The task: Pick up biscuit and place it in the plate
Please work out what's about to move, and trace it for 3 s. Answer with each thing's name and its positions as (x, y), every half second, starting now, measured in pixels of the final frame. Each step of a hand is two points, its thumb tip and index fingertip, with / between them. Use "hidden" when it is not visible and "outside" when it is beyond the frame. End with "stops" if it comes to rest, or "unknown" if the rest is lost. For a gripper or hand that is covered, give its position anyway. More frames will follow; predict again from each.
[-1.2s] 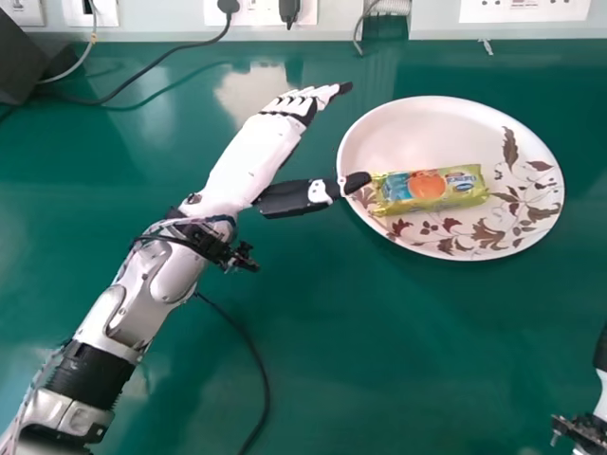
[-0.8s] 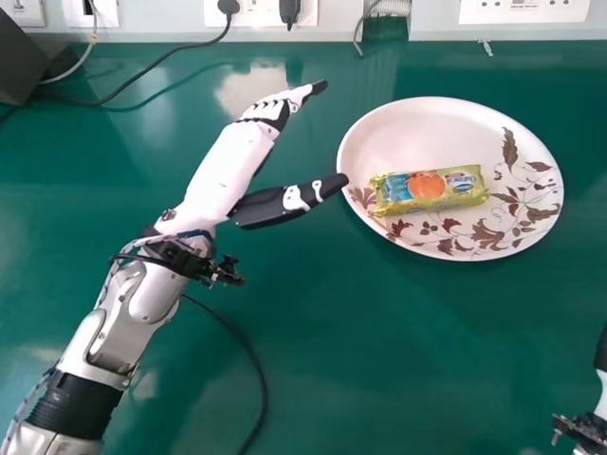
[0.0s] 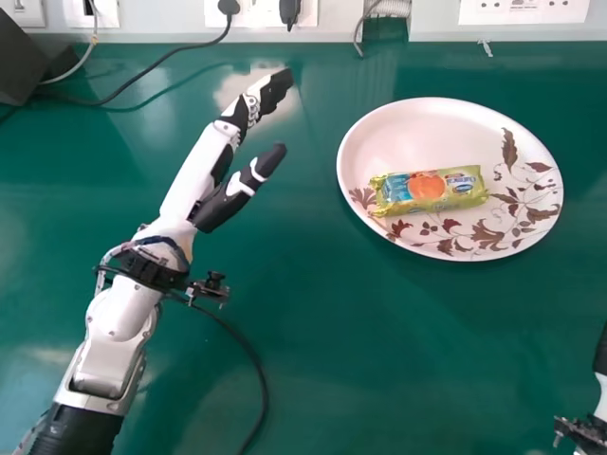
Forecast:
left robot hand: (284, 147)/(287, 71) (234, 139)/(259, 82) (157, 129)/(217, 97) (102, 140)/(187, 114) (66, 154)/(159, 125) (50, 157)/(147, 124) (40, 160)/(138, 124)

